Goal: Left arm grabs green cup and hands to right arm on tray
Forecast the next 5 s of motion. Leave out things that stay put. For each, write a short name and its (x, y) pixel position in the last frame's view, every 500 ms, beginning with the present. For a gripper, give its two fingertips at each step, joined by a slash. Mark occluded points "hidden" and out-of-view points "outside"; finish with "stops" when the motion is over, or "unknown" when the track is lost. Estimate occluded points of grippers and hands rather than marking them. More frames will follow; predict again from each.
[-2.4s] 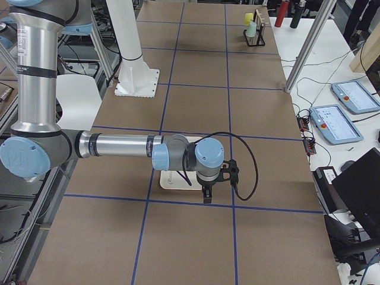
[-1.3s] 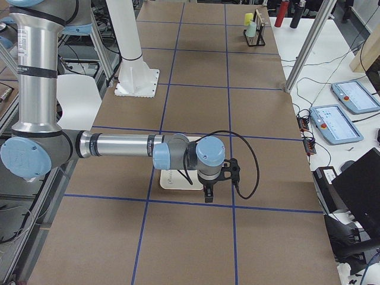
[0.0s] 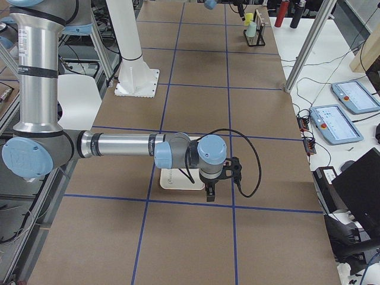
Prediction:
robot's left gripper: (243, 16)/(243, 22) (246, 24)/(247, 30) (248, 23)/(249, 30) (249, 22)/(251, 29) (251, 23)/(253, 30) (251, 24)/(253, 30) (251, 24)/(253, 31) (251, 25)/(253, 31) (251, 25)/(253, 31) (252, 25)/(254, 30) (254, 23)/(255, 28)

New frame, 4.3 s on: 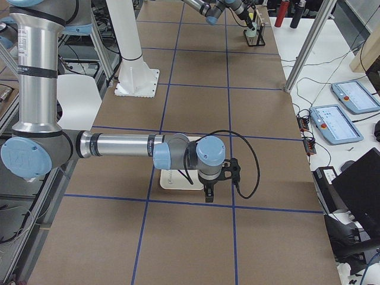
pale green cup: (251, 30) (253, 28) (254, 25) (255, 19) (255, 13) (255, 8) (254, 10) (253, 17) (245, 20) (235, 22) (226, 23)
robot's left gripper: (252, 26)/(253, 31) (253, 24)/(254, 29) (255, 20)/(256, 25) (255, 14)/(257, 18) (253, 3)/(255, 7) (254, 1)/(256, 4) (256, 3)/(259, 5) (252, 15)/(257, 14) (242, 22)/(248, 18) (234, 23)/(241, 18) (224, 23)/(232, 17)
robot's right gripper: (207, 175)/(208, 197) (207, 176)/(208, 197) (206, 176)/(207, 197) (206, 175)/(208, 196) (208, 173)/(210, 194) (223, 161)/(228, 182) (239, 140)/(244, 159) (246, 117)/(249, 135) (241, 83)/(242, 101) (230, 59)/(232, 77) (217, 41)/(220, 59)

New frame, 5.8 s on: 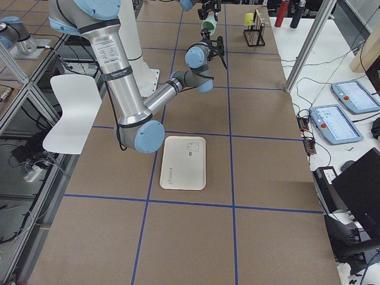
robot's left gripper: (207, 27)/(216, 22) (207, 27)/(216, 24) (207, 27)/(217, 24) (204, 28)/(215, 24) (202, 29)/(212, 25) (199, 30)/(210, 27) stops
robot's right gripper: (209, 34)/(212, 51) (208, 31)/(211, 48) (206, 30)/(209, 47) (206, 30)/(209, 47) (205, 30)/(208, 46) (205, 31)/(208, 45) (205, 32)/(207, 44) (204, 32)/(206, 44) (204, 34)/(206, 41) stops

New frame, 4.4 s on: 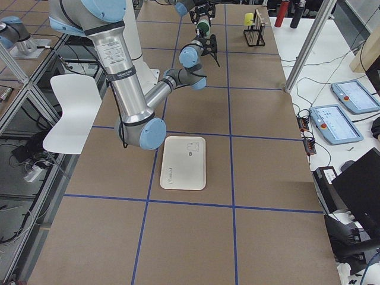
pale green cup: (203, 27) (203, 28) (203, 28) (202, 29) (202, 31) (202, 31) hidden hidden hidden (237, 121) (229, 126)
robot's left gripper: (198, 30)/(209, 27) (198, 31)/(208, 29) (198, 32)/(209, 29) (198, 32)/(209, 29) (196, 32)/(211, 28) (196, 32)/(211, 28) (196, 32)/(211, 28) (200, 34)/(212, 27) (206, 34)/(215, 27) (214, 33)/(220, 27) (222, 29)/(227, 26)
robot's right gripper: (204, 34)/(206, 41) (204, 34)/(205, 40) (205, 35)/(205, 39) (205, 37)/(205, 39) (204, 38)/(204, 39) (206, 40)/(206, 41) (216, 51)/(216, 52) (229, 74)/(230, 74) (237, 94)/(237, 95) (241, 115)/(241, 116) (234, 135)/(234, 135)

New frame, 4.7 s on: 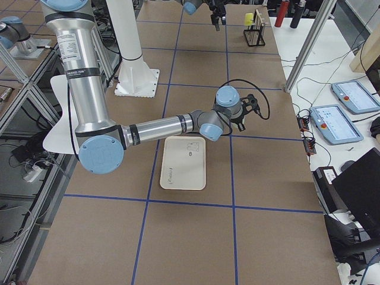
pale green cup: (237, 121) (224, 129) (211, 137) (198, 145) (188, 148) (185, 151) (184, 153) stops
robot's left gripper: (218, 32)/(223, 26) (224, 27)/(229, 24) (228, 21)/(232, 20) (228, 21)/(232, 21) (227, 21)/(231, 21) (227, 19)/(230, 20) (226, 19)/(229, 20) (226, 18)/(228, 19) (225, 15)/(228, 17) (225, 9)/(226, 12) (223, 1)/(222, 6)
robot's right gripper: (240, 124)/(240, 125) (230, 139)/(230, 140) (215, 144)/(216, 145) (199, 152)/(199, 153) (191, 154)/(191, 154) (188, 154)/(188, 155) (188, 156)/(188, 157) (187, 152)/(192, 161) (193, 143)/(200, 158) (199, 141)/(205, 157) (202, 150)/(207, 168)

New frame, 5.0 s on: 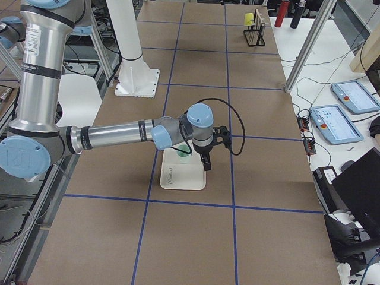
robot's left gripper: (224, 1)/(223, 6) outside/(215, 5) (214, 0)/(213, 7) (212, 1)/(210, 8) outside/(210, 1) outside stops
robot's right gripper: (202, 150)/(206, 167) (207, 157)/(210, 175) (207, 162)/(209, 181) (215, 159)/(215, 178) (216, 157)/(215, 177) (210, 163)/(210, 184) (209, 166)/(208, 186) (209, 170)/(209, 190) stops

